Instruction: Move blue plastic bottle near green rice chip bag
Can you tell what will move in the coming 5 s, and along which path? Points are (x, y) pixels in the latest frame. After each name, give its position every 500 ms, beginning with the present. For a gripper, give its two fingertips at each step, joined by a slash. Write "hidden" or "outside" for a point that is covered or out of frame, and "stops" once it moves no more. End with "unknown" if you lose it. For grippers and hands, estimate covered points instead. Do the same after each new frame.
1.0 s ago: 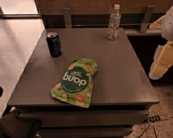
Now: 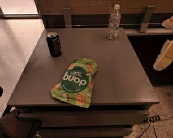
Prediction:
robot gripper: (156, 68)/(162, 24) (151, 62)/(168, 24) (143, 47)/(167, 13) (136, 33)/(165, 3) (135, 27)/(165, 0) (132, 27)/(161, 2) (124, 27)/(150, 6) (118, 28)/(142, 11) (111, 28)/(132, 13) (107, 30)/(126, 15) (105, 29)/(120, 17)

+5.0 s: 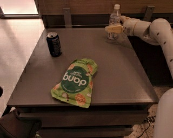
clear plastic water bottle: (114, 23) (113, 23) (112, 23) (111, 23) (112, 22) (118, 20) (124, 18) (125, 29) (127, 40) (125, 53) (122, 62)
robot gripper: (105, 29)/(120, 17) (106, 26)/(115, 19) (106, 25)/(112, 20) (106, 25)/(111, 20) (106, 24)/(112, 19) (111, 22)/(118, 16) (117, 21)/(124, 14) (118, 32)/(125, 25) (118, 44)/(126, 36) (117, 57)/(125, 48) (114, 66)/(122, 57)

